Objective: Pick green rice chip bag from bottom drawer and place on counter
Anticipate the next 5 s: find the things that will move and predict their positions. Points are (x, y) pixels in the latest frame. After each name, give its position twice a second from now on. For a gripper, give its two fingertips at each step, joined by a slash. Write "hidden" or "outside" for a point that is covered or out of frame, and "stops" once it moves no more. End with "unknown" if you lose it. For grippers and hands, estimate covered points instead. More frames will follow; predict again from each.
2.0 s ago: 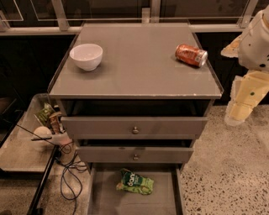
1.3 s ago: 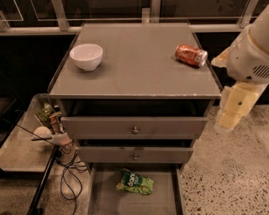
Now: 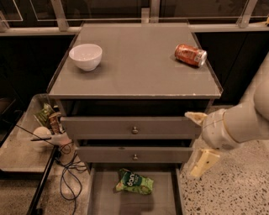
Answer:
robot gripper: (185, 114)/(192, 176) (181, 124)/(187, 184) (174, 130)/(178, 186) (164, 139)/(166, 190) (158, 152)/(158, 198) (158, 158)/(155, 203) (161, 158)/(153, 199) (162, 155)/(153, 194) (159, 154)/(149, 191) (156, 157)/(146, 193) (153, 160)/(145, 194)

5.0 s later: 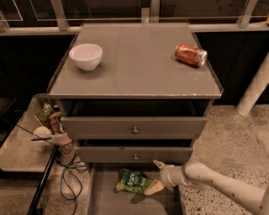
robot gripper: (153, 160)/(145, 194) (154, 163)/(147, 199) (154, 166)/(147, 203) (153, 169)/(145, 204) (150, 171)/(142, 206) (147, 173)/(138, 206) (144, 172)/(135, 204) (145, 171)/(135, 202) (146, 169)/(135, 200) (142, 175)/(138, 194) (140, 178)/(137, 188)

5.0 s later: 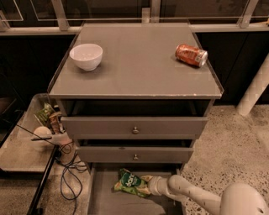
green rice chip bag: (133, 184) (134, 184) (137, 184) (142, 185) (147, 184) (147, 178) (149, 168) (154, 161) (159, 155) (163, 151) (166, 146)
robot gripper: (140, 178)/(137, 188) (141, 179)/(137, 186) (144, 179)/(140, 186) (149, 180)/(146, 188) (154, 180)/(150, 188) (154, 173)/(151, 182) (157, 163)/(154, 172) (162, 156)/(159, 164) (168, 148)/(164, 156) (170, 143)/(167, 150) (172, 137)/(170, 144)

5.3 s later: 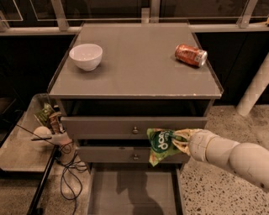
green rice chip bag: (169, 144) (170, 136) (168, 131) (175, 120) (173, 111) (167, 96) (157, 63) (156, 60) (156, 52) (152, 52) (150, 57)
robot gripper: (174, 133)/(172, 140) (173, 127)/(173, 134) (173, 122)/(172, 131) (180, 111)/(180, 120) (179, 101)/(179, 109) (174, 84)/(174, 91) (163, 48)/(163, 56) (162, 45)/(163, 53) (161, 40)/(162, 47) (157, 38)/(156, 45) (153, 42)/(152, 49)

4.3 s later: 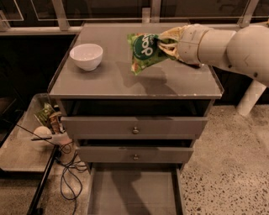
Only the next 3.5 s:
green rice chip bag: (153, 50) (151, 55) (150, 59) (151, 62) (151, 66) stops
robot gripper: (158, 37)/(158, 44) (154, 41)/(153, 48) (154, 45)/(153, 52) (156, 50)/(154, 56) (158, 54)/(155, 60) stops

